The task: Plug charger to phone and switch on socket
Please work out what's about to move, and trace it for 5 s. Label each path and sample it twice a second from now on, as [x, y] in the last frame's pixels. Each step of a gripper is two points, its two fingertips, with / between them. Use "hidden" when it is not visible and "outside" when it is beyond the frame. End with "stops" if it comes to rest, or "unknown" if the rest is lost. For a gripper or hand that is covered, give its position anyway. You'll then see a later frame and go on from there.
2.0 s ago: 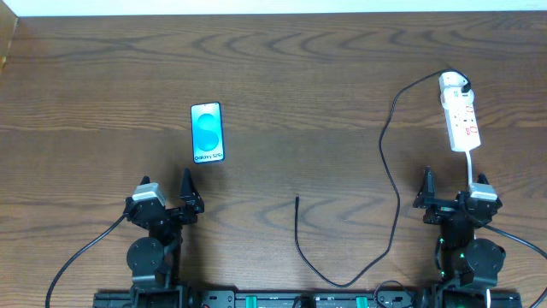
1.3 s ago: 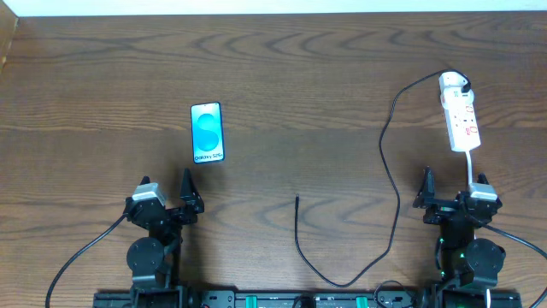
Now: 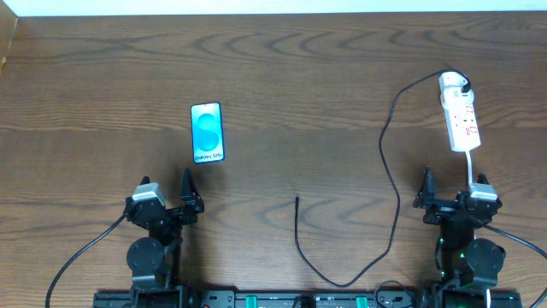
robot's left gripper: [150, 177]/[187, 171] [150, 177]/[187, 171] [150, 177]/[187, 171] [150, 177]/[187, 171] [150, 177]/[187, 171] [150, 177]/[187, 171] [150, 177]/[187, 171] [150, 177]/[187, 171] [150, 177]/[187, 171] [152, 177]/[189, 171] [136, 170]/[178, 164]

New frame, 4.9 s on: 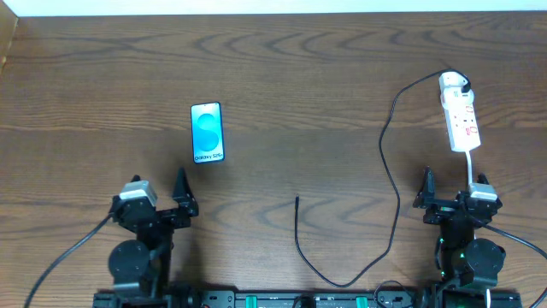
robot's left gripper: [140, 174]/[181, 168] [133, 152]/[176, 144] [126, 119]/[171, 110] [144, 109]/[184, 100] [169, 123]/[206, 116] [169, 120]/[210, 113] [176, 119]/[217, 113] [185, 127]/[222, 122] stops

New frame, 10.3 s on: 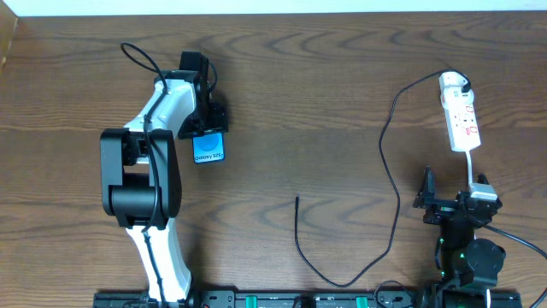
blue-screen smartphone: [208, 133] [208, 133] [208, 133] [207, 132] [205, 132] [215, 131] [245, 125] [268, 116] [277, 112] stops
robot's left gripper: [195, 135]/[221, 131] [195, 135]/[221, 131] [195, 135]/[221, 131] [195, 135]/[221, 131] [192, 130]/[219, 126] [195, 134]/[222, 130] [243, 126]/[262, 113] [266, 126]/[275, 99] [276, 121]/[279, 89] stops

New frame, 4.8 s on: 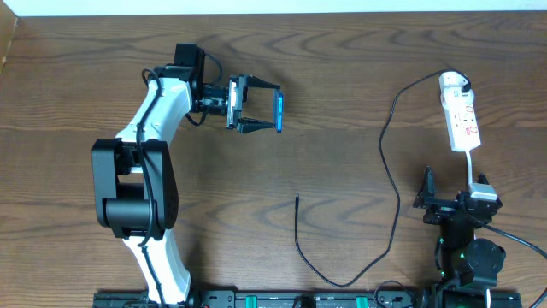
robot's left gripper: [276, 120]/[279, 89] [276, 120]/[279, 88] [276, 121]/[279, 88] [276, 120]/[279, 88] [276, 121]/[279, 88] [271, 125]/[276, 95] [265, 125]/[273, 97] [265, 123]/[273, 95] stops
robot's right gripper: [427, 169]/[476, 174] [427, 169]/[476, 174] [427, 169]/[476, 174] [427, 169]/[476, 174] [427, 169]/[476, 174] [427, 169]/[476, 174] [427, 169]/[476, 174] [427, 169]/[476, 174] [429, 165]/[480, 168] [429, 124]/[481, 124] [380, 76]/[412, 68]

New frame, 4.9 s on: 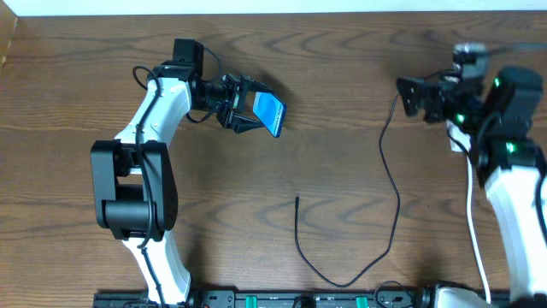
blue-screen smartphone: [269, 113] [268, 112] [266, 111] [266, 110] [285, 110] [300, 111] [300, 111] [303, 113] [307, 115] [315, 108] [350, 63]
robot's left gripper: [264, 120]/[272, 92] [264, 119]/[272, 92] [261, 120]/[269, 93] [262, 120]/[270, 92] [283, 120]/[291, 92] [296, 123]/[304, 94] [297, 123]/[305, 94] [300, 125]/[308, 96] [303, 125]/[312, 97] [306, 120]/[316, 84] [312, 78]/[319, 43]
robot's right gripper: [393, 79]/[430, 73] [318, 92]/[343, 84] [293, 107]/[319, 100] [281, 115]/[307, 109] [285, 114]/[313, 110] [290, 114]/[312, 113] [297, 114]/[315, 113] [299, 114]/[314, 113] [310, 114]/[310, 114] [324, 107]/[324, 107] [357, 62]/[357, 62]

